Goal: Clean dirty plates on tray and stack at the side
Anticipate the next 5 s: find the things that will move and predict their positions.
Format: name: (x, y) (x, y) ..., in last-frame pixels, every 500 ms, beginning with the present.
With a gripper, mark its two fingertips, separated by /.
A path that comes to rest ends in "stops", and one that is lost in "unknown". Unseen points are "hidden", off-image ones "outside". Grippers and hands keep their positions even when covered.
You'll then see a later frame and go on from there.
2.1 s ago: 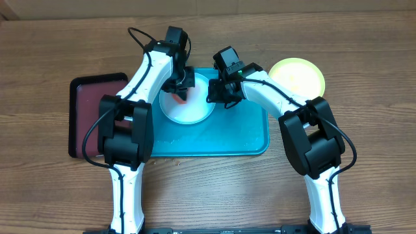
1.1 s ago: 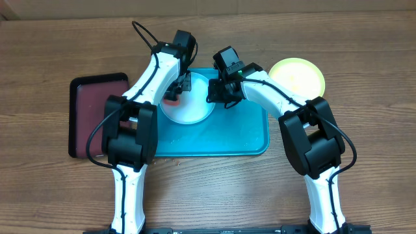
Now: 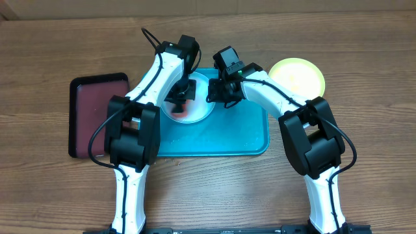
light blue plate: (188, 98) (189, 98) (190, 98) (188, 87) (183, 71) (189, 67) (219, 62) (272, 61) (299, 73) (297, 83) (297, 83)
green and pink sponge: (179, 109) (147, 96) (119, 89) (110, 98) (110, 98) (110, 98) (110, 97) (110, 97) (110, 97) (110, 97) (108, 102)
robot's left gripper: (177, 102)/(177, 102) (157, 81)/(157, 81) (111, 84)/(111, 84) (107, 95)/(107, 94) (107, 94)/(107, 94) (107, 94)/(107, 94) (107, 93)/(107, 93) (107, 93)/(107, 93) (107, 93)/(107, 93) (107, 93)/(107, 93) (105, 96)/(105, 96)
robot's right gripper: (215, 97)/(215, 97) (215, 97)/(215, 97) (221, 98)/(221, 98) (210, 73)/(210, 73) (196, 59)/(196, 59) (190, 71)/(190, 71) (256, 51)/(256, 51) (326, 70)/(326, 70) (327, 77)/(330, 78) (306, 72)/(320, 79) (243, 79)/(262, 80)

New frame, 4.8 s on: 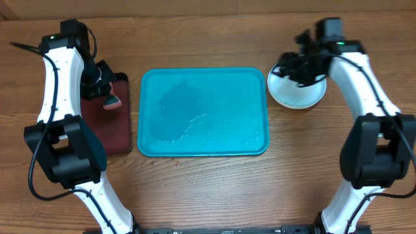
green and pink sponge: (110, 98) (105, 109) (104, 107) stops
robot's left gripper: (107, 94)/(107, 94) (95, 102)/(101, 98) (98, 100)/(109, 92) (79, 80)/(94, 71) (106, 111)/(121, 104) (102, 123)/(130, 107) (101, 118)/(129, 102) (74, 124)/(116, 116) (80, 135)/(121, 129) (102, 171)/(137, 163) (105, 178)/(140, 170)
robot's right gripper: (266, 73)/(283, 77) (220, 86)/(246, 84) (210, 91)/(236, 86) (225, 87)/(255, 81) (255, 102)/(291, 99) (270, 109)/(307, 108) (270, 108)/(307, 107) (271, 98)/(309, 98) (272, 97)/(310, 97) (272, 97)/(310, 97) (275, 107)/(312, 107)

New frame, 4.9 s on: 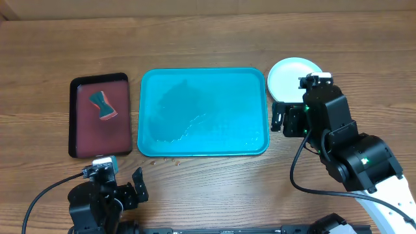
robot's left gripper: (105, 178)/(140, 170) (105, 178)/(140, 170) (105, 179)/(140, 170) (105, 179)/(140, 171) (105, 179)/(140, 170) (105, 179)/(140, 171) (105, 179)/(140, 171) (105, 179)/(140, 171) (105, 179)/(140, 171) (107, 169)/(142, 163) (121, 138)/(157, 143)
robot's right gripper: (274, 106)/(312, 106) (281, 106)/(317, 108) (297, 116)/(327, 119) (304, 128)/(332, 130) (305, 130)/(337, 130) (305, 130)/(337, 131) (303, 132)/(340, 129) stops

